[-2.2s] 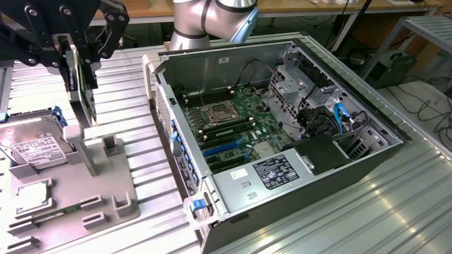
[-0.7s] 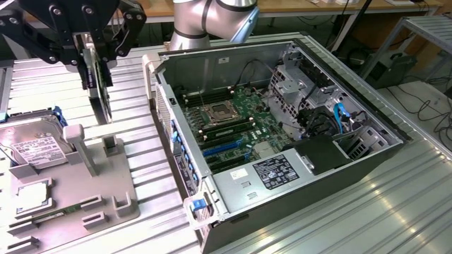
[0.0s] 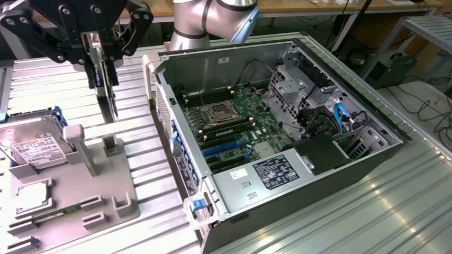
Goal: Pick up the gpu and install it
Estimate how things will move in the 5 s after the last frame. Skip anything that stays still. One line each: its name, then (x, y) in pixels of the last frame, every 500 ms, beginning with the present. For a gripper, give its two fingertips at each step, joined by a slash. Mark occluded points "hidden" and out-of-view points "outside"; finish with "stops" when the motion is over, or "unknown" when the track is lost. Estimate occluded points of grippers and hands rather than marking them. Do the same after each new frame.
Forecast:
graphics card: (103, 80) (107, 79) (111, 78) (114, 78) (117, 77) (120, 77) (123, 76) (126, 76) (130, 75) (134, 75) (138, 74)
gripper: (113, 83)/(98, 85) (117, 82)/(102, 85) (119, 82)/(104, 84) (122, 81)/(107, 84) (124, 81)/(110, 83) (127, 81)/(112, 83) (129, 80)/(115, 82) (133, 80)/(119, 82) (136, 79)/(122, 81) (140, 79)/(126, 81) (144, 78)/(130, 80)

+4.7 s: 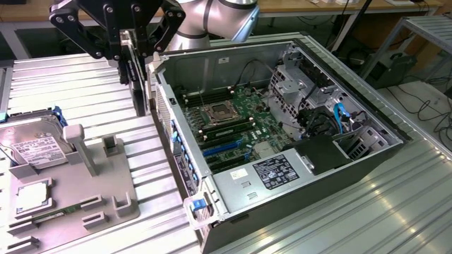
graphics card: (136, 75) (140, 74) (145, 74) (149, 73) (154, 73) (158, 72) (161, 71) (164, 71) (166, 71) (169, 70) (170, 70)
gripper: (141, 78)/(127, 80) (145, 78)/(132, 80) (151, 77)/(137, 79) (155, 76)/(142, 78) (158, 76)/(145, 78) (162, 75)/(149, 77) (165, 74)/(152, 76) (168, 74)/(155, 76) (170, 74)/(157, 76) (171, 73)/(159, 75) (173, 73)/(161, 75)

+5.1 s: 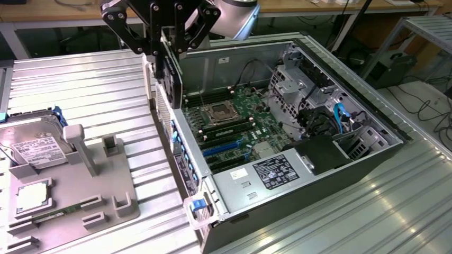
graphics card: (171, 70) (174, 69) (177, 69) (180, 68) (184, 68) (188, 68) (192, 67) (195, 67) (198, 66) (201, 66) (203, 66)
gripper: (174, 73)/(161, 75) (177, 73)/(164, 74) (179, 72)/(167, 74) (182, 72)/(170, 74) (186, 71)/(174, 73) (189, 71)/(178, 72) (193, 70)/(181, 72) (196, 70)/(184, 71) (199, 69)/(188, 71) (202, 69)/(190, 71) (204, 69)/(193, 70)

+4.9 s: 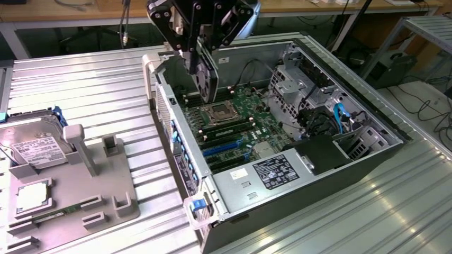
graphics card: (203, 66) (205, 65) (207, 65) (209, 65) (211, 65) (213, 64) (215, 64) (217, 64) (220, 63) (222, 63) (224, 63)
gripper: (204, 69)/(193, 70) (206, 69)/(195, 70) (208, 68)/(197, 70) (210, 68)/(199, 70) (211, 68)/(200, 70) (213, 68)/(202, 69) (215, 67)/(204, 69) (217, 67)/(207, 69) (220, 67)/(210, 68) (223, 66)/(212, 68) (224, 66)/(214, 68)

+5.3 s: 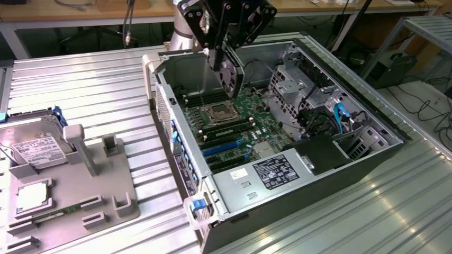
graphics card: (225, 63) (229, 62) (233, 61) (236, 61) (238, 61) (241, 61) (242, 61) (245, 60) (248, 60) (252, 59) (257, 59)
gripper: (226, 66)/(215, 67) (229, 65)/(219, 67) (233, 65)/(223, 66) (235, 65)/(225, 66) (237, 64)/(227, 66) (240, 64)/(230, 65) (242, 64)/(232, 65) (244, 64)/(234, 65) (247, 64)/(238, 65) (253, 63)/(243, 65) (260, 63)/(251, 64)

